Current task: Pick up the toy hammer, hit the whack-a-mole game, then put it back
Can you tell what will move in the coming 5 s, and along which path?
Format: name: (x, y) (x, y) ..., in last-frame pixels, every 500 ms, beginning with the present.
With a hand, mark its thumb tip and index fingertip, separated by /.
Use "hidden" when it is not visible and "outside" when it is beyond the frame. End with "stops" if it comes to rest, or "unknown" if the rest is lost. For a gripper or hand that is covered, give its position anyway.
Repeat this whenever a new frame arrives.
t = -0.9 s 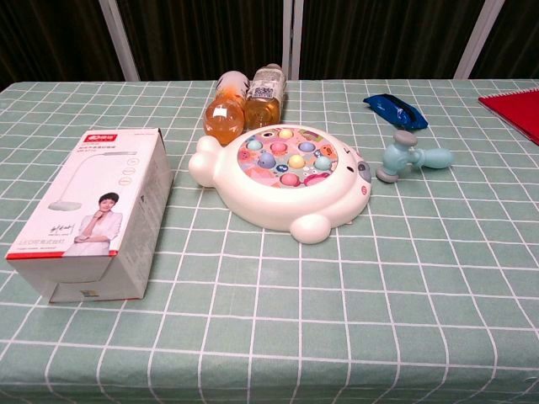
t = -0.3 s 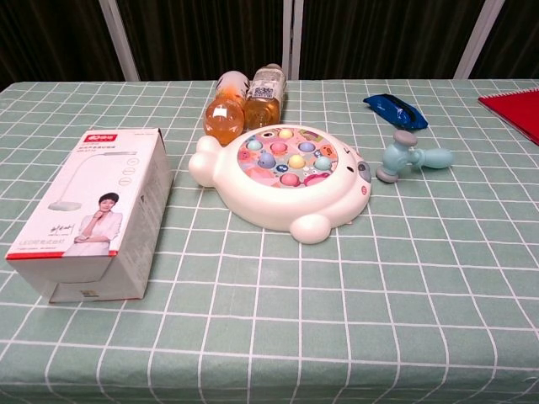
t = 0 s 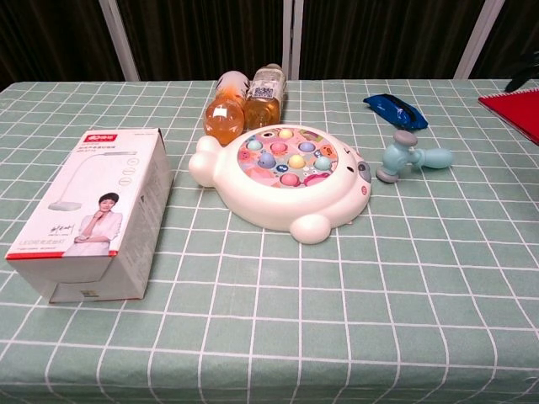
light blue toy hammer: (412, 157) (412, 157) (412, 157) (411, 156) (411, 142) (389, 120) (359, 114) (328, 126) (313, 109) (288, 127) (374, 98)
five-fingered robot hand: (537, 126)/(506, 91) (427, 162)/(401, 132) (410, 160)/(395, 137) (409, 160)/(396, 138) (408, 148)/(396, 123) (386, 127)/(370, 98) (356, 121)/(338, 92) (325, 132)/(303, 103) (309, 117)/(287, 86) (284, 131)/(260, 103) (368, 104)/(352, 74)

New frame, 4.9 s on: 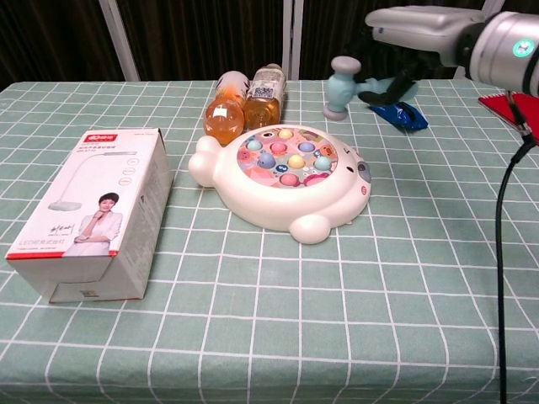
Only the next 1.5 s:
light blue toy hammer: (365, 88) (413, 135) (420, 155) (419, 158)
five-fingered robot hand: (358, 95)/(341, 64) (408, 141)/(394, 114) (418, 163)/(402, 138) (422, 170)/(393, 127)

